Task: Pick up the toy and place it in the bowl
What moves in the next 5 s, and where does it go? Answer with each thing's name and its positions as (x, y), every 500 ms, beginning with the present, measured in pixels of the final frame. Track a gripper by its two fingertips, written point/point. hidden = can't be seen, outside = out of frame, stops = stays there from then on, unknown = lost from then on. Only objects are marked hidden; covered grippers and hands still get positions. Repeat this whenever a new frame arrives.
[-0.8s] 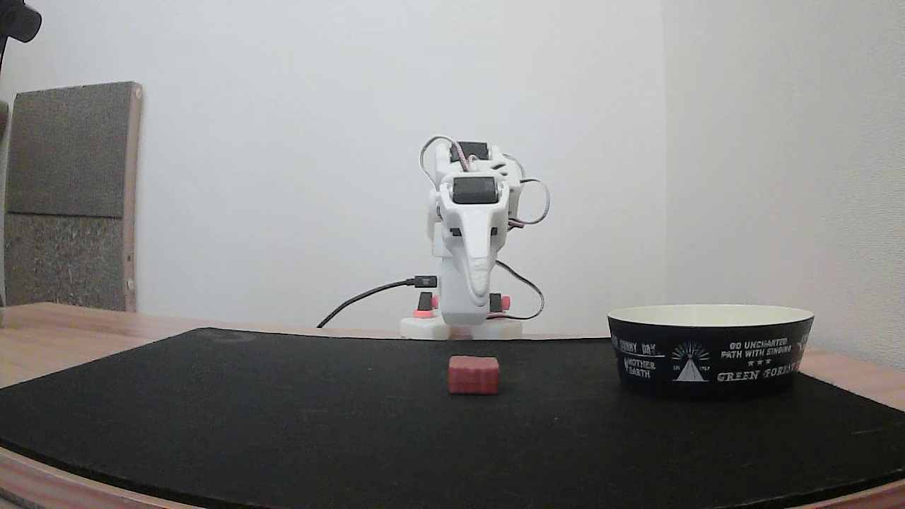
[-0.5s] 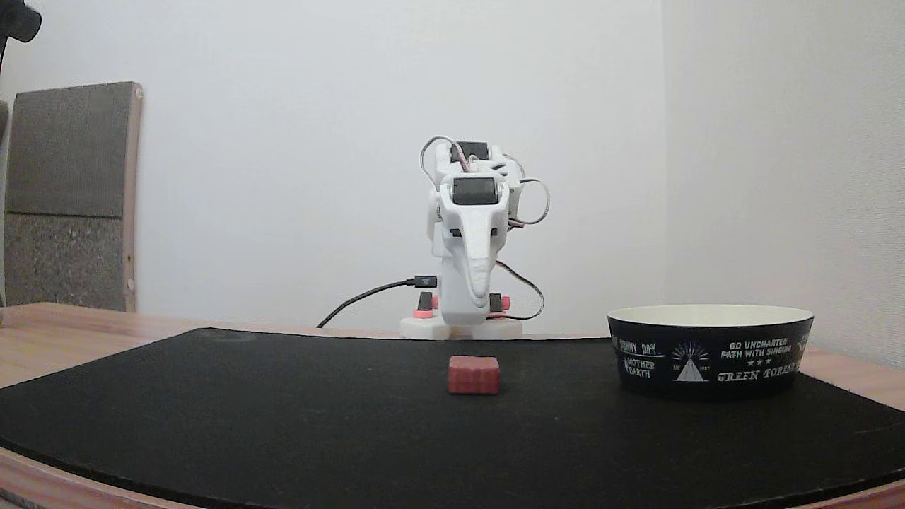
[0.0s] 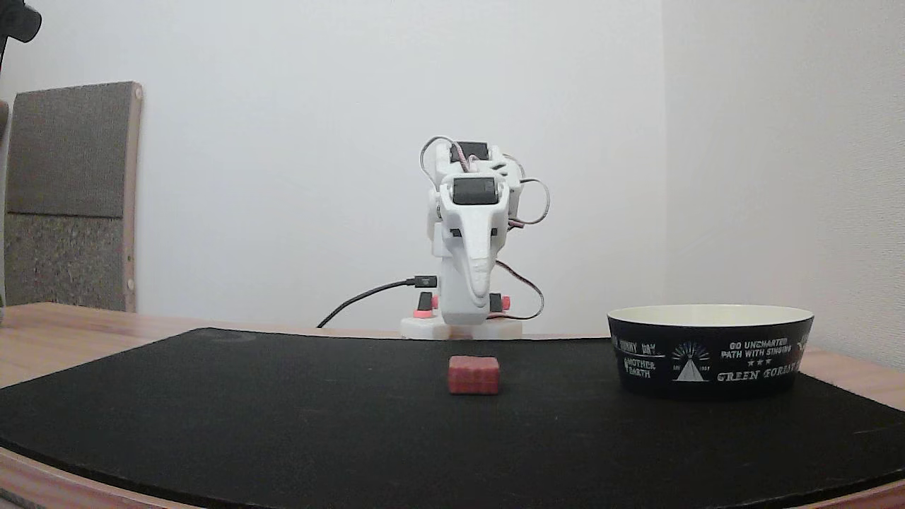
red toy block: (474, 375) (474, 375) (474, 375) (474, 375) (474, 375) (474, 375) (471, 375) (591, 330) (711, 286) hidden hidden
white robot gripper: (479, 297)/(479, 304) (479, 297)/(479, 304) (480, 303)/(479, 310) (480, 310)/(479, 316) (483, 337)/(481, 335) (489, 394)/(485, 374) (481, 396)/(479, 379) (610, 334)/(583, 336) (740, 271)/(687, 294) (765, 214)/(702, 271) (584, 217)/(557, 268)

